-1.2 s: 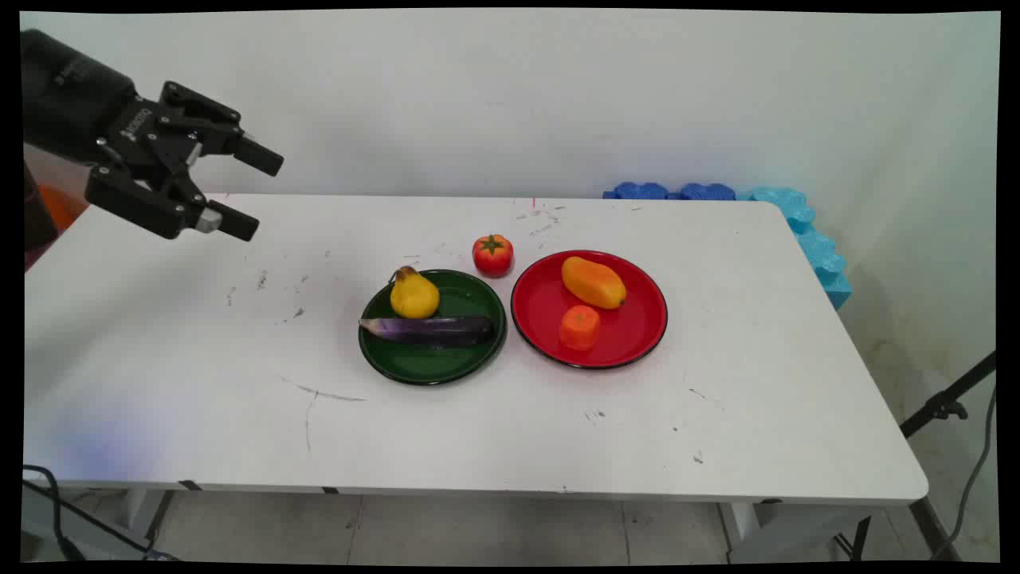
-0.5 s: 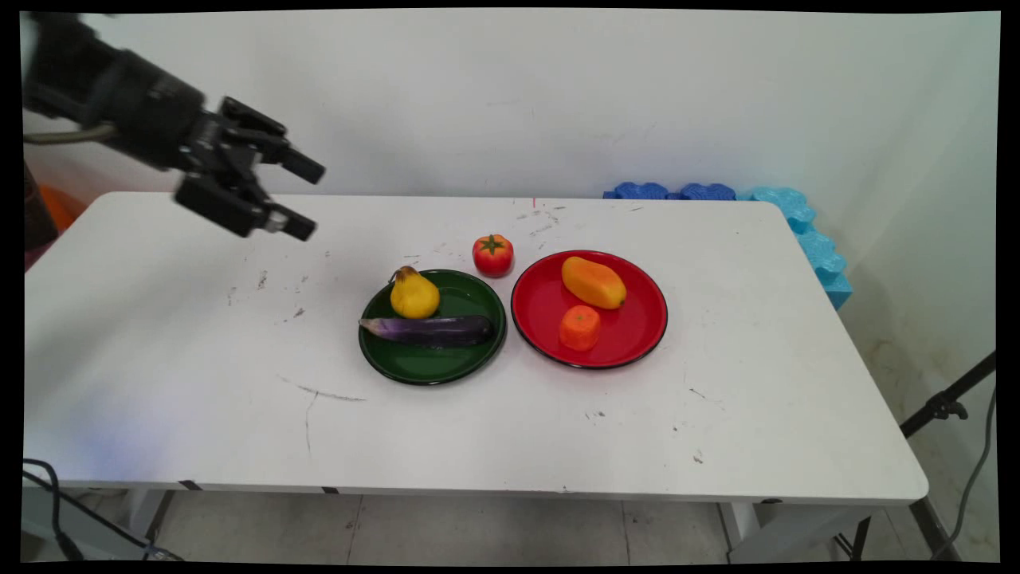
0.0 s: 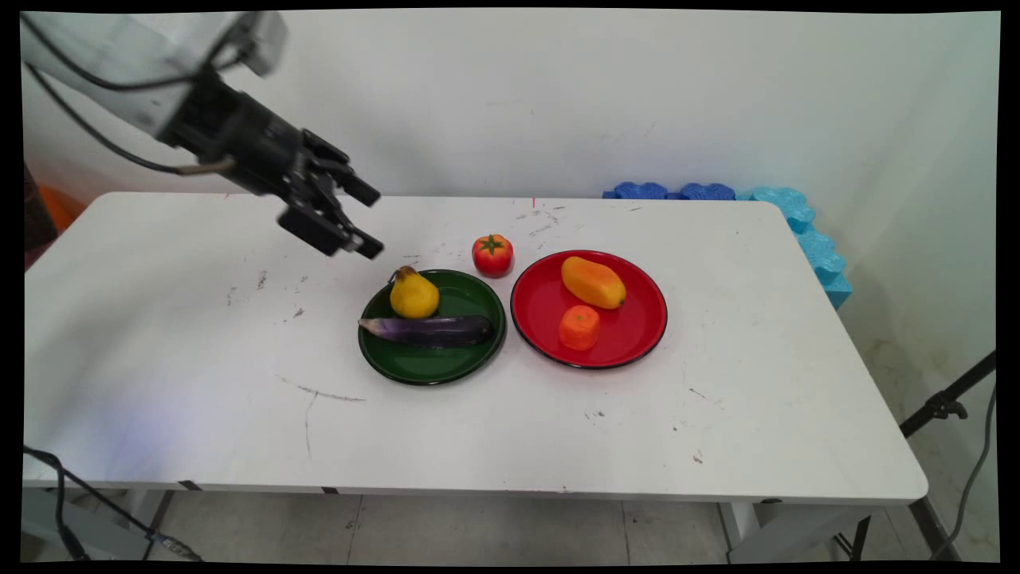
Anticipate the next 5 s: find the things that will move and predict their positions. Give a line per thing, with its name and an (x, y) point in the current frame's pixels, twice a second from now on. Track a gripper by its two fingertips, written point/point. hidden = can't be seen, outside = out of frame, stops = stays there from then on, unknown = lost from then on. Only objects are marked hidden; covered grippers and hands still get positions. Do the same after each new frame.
purple eggplant: (432, 332) (432, 332) (431, 332) (429, 332) (430, 333) (437, 329) (456, 312) (488, 347) (518, 389) (527, 422) (529, 438)
black robot gripper: (379, 252)/(376, 199) (404, 300)/(401, 249) (411, 330)/(421, 282) (430, 345)/(436, 301) (443, 348)/(447, 315) (452, 341)/(454, 316) (476, 323)/(473, 301) (510, 359)/(505, 335) (542, 402)/(535, 376) (551, 434)/(543, 406) (556, 451)/(547, 423)

